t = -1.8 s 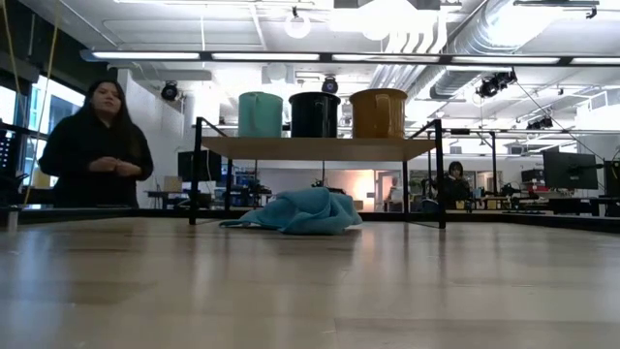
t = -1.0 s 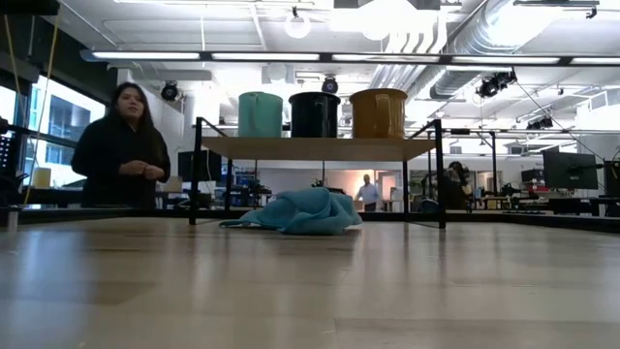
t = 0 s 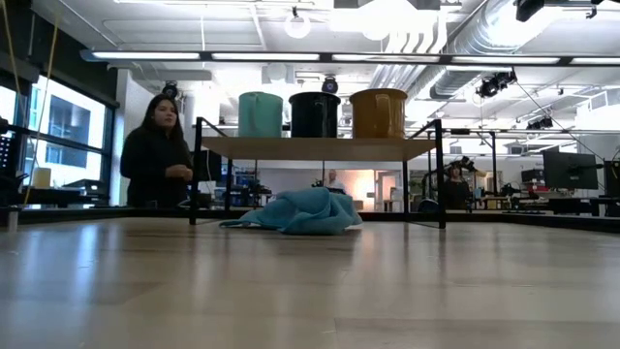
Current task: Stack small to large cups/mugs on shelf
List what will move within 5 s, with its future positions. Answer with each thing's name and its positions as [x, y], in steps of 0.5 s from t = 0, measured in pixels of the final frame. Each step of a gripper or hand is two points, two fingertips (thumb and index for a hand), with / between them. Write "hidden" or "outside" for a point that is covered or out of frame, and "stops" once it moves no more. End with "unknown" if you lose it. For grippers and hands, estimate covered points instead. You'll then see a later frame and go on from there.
hand on the left: [185, 166]/[189, 171] [181, 165]/[185, 169] [177, 164]/[181, 169] [172, 164]/[177, 169] [165, 164]/[170, 168] [150, 162]/[154, 166] [138, 161]/[143, 165] [149, 161]/[153, 166] [160, 162]/[164, 167] [174, 164]/[178, 168] [182, 166]/[186, 170]
hand on the right: [188, 169]/[185, 174] [186, 168]/[182, 172] [182, 168]/[178, 172] [178, 168]/[174, 172] [171, 168]/[167, 171] [155, 166]/[152, 170] [144, 165]/[140, 169] [155, 165]/[151, 169] [166, 166]/[162, 170] [180, 168]/[176, 172] [187, 170]/[184, 174]
robot's right gripper: outside outside outside outside outside outside outside outside outside outside [522, 28]/[512, 35]

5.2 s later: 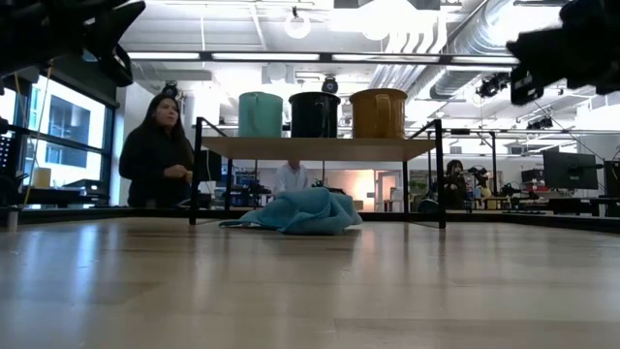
hand on the left: [183, 167]/[187, 171] [184, 167]/[189, 171] [185, 167]/[190, 172] [183, 167]/[188, 172] [182, 168]/[186, 172] [182, 167]/[186, 171] [181, 166]/[184, 170] [180, 166]/[184, 170] [167, 165]/[171, 169] [151, 164]/[155, 167] [134, 163]/[138, 167]
hand on the right: [188, 171]/[185, 174] [188, 171]/[186, 175] [189, 171]/[186, 175] [188, 171]/[184, 175] [187, 171]/[183, 174] [187, 170]/[183, 174] [185, 169]/[182, 173] [185, 169]/[181, 173] [172, 168]/[168, 172] [156, 167]/[152, 171] [139, 165]/[135, 170]
robot's left gripper: [143, 2]/outside [149, 23]/[143, 15] [152, 55]/[147, 48] [152, 74]/[146, 69] stops
robot's right gripper: [513, 52]/[504, 58] [498, 92]/[491, 95] [499, 91]/[492, 95] [499, 90]/[493, 95] [499, 90]/[493, 95] [497, 91]/[490, 96] [502, 93]/[494, 96] [494, 96]/[488, 99] stops

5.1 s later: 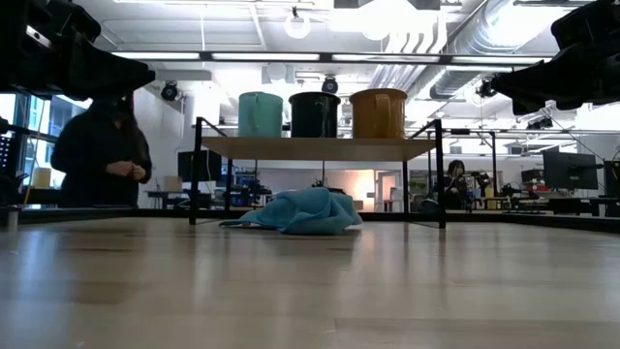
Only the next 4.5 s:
hand on the left: [131, 163]/[135, 167] [133, 163]/[137, 168] [135, 164]/[139, 169] [133, 164]/[137, 168] [132, 165]/[136, 169] [121, 165]/[125, 169] [73, 161]/[77, 165] [19, 155]/[23, 160] outside outside
hand on the right: [136, 165]/[132, 170] [136, 166]/[133, 171] [138, 166]/[135, 171] [137, 167]/[133, 171] [136, 168]/[133, 172] [127, 167]/[123, 171] [80, 162]/[76, 167] [26, 156]/[22, 161] outside outside

